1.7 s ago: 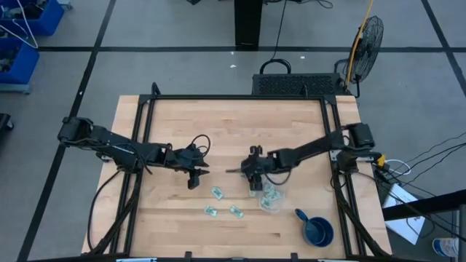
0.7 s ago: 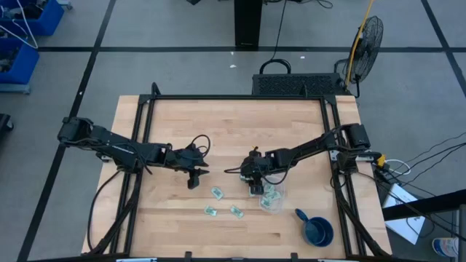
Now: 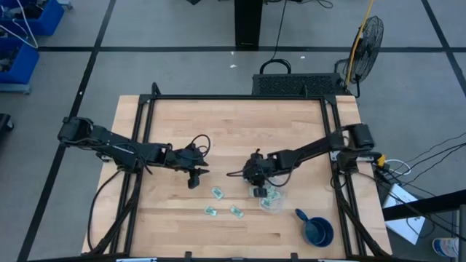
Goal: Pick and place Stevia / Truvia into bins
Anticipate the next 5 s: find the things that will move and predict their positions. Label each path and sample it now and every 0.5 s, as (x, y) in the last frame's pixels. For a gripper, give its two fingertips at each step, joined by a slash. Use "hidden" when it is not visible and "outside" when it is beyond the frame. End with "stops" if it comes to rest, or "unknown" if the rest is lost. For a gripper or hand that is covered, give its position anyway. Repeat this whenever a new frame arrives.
robot's right gripper: (247, 182)/(247, 179) (270, 190)/(270, 188) (269, 198)/(270, 191) (249, 186)/(249, 177) (249, 184)/(250, 176) (250, 188)/(250, 180) (255, 190)/(255, 182) (255, 190)/(255, 184) (250, 182)/(253, 177) (248, 187)/(250, 182) (245, 195)/(248, 190)

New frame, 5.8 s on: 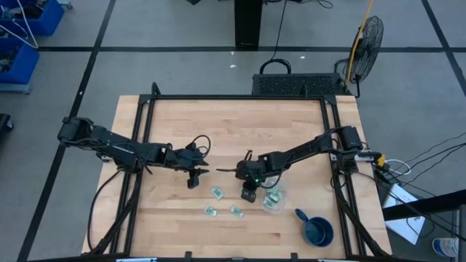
green sweetener packet: (217, 193) (217, 193) (217, 193) (217, 193) (217, 193) (217, 193) (219, 193) (225, 193) hidden (268, 190) hidden
robot's left gripper: (209, 165)/(209, 171) (209, 165)/(209, 171) (209, 165)/(209, 171) (207, 175)/(207, 181) (202, 180)/(202, 186) (202, 175)/(202, 181) (202, 175)/(202, 181) (201, 175)/(201, 180) (203, 175)/(203, 181) (203, 174)/(204, 180) (200, 194)/(199, 200)
robot's right gripper: (243, 190)/(243, 190) (267, 187)/(268, 187) (272, 188)/(273, 186) (243, 178)/(244, 172) (218, 189)/(218, 183) (216, 190)/(216, 184) (217, 192)/(216, 187) (226, 191)/(226, 191) (272, 188)/(273, 188) (273, 185)/(274, 181) (245, 187)/(245, 182)

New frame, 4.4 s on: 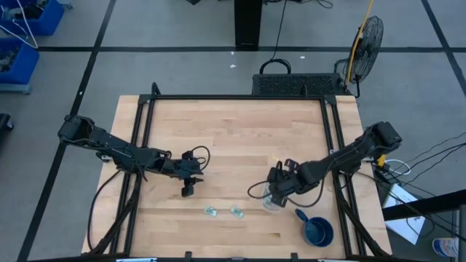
green sweetener packet: (210, 211) (210, 211) (210, 211) (210, 211) (211, 210) (215, 205) (219, 200) (229, 193) (254, 193) (268, 192) (270, 191)
robot's left gripper: (203, 174)/(204, 180) (201, 190)/(199, 196) (202, 202)/(201, 208) (206, 204)/(206, 210) (208, 205)/(208, 210) (209, 209)/(209, 209) (216, 196)/(216, 196) (226, 191)/(226, 191) (250, 187)/(249, 188) (270, 191)/(270, 192) (268, 188)/(268, 191)
robot's right gripper: (275, 186)/(277, 182) (248, 187)/(248, 182) (245, 186)/(244, 181) (252, 175)/(252, 170) (255, 168)/(255, 163) stops

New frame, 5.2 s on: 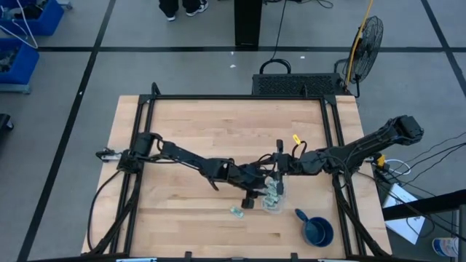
green sweetener packet: (237, 212) (237, 212) (237, 212) hidden hidden hidden hidden hidden (270, 199) stops
robot's left gripper: (268, 188)/(267, 195) (242, 179)/(241, 187) (203, 149)/(204, 158) (191, 141)/(192, 150) (191, 139)/(192, 147) (190, 141)/(191, 149) (189, 143)/(190, 151) (189, 143)/(190, 151) (190, 142)/(191, 151) (171, 136)/(174, 144) (165, 134)/(167, 141)
robot's right gripper: (255, 168)/(255, 163) (259, 167)/(259, 162) (258, 165)/(258, 160) (244, 185)/(243, 180) (235, 211)/(233, 204) (235, 214)/(234, 203) (237, 208)/(237, 202) (249, 188)/(249, 186) (273, 191)/(274, 186) (279, 176)/(278, 169) (290, 172)/(287, 164)

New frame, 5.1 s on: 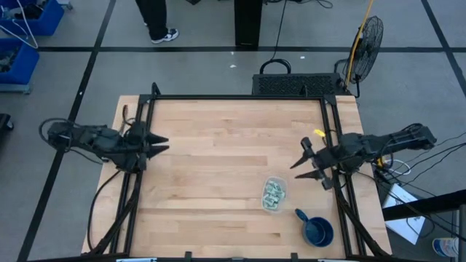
robot's left gripper: (169, 139)/(170, 146) (164, 141)/(164, 148) (176, 152)/(175, 158) (181, 160)/(179, 167) (183, 156)/(182, 163) stops

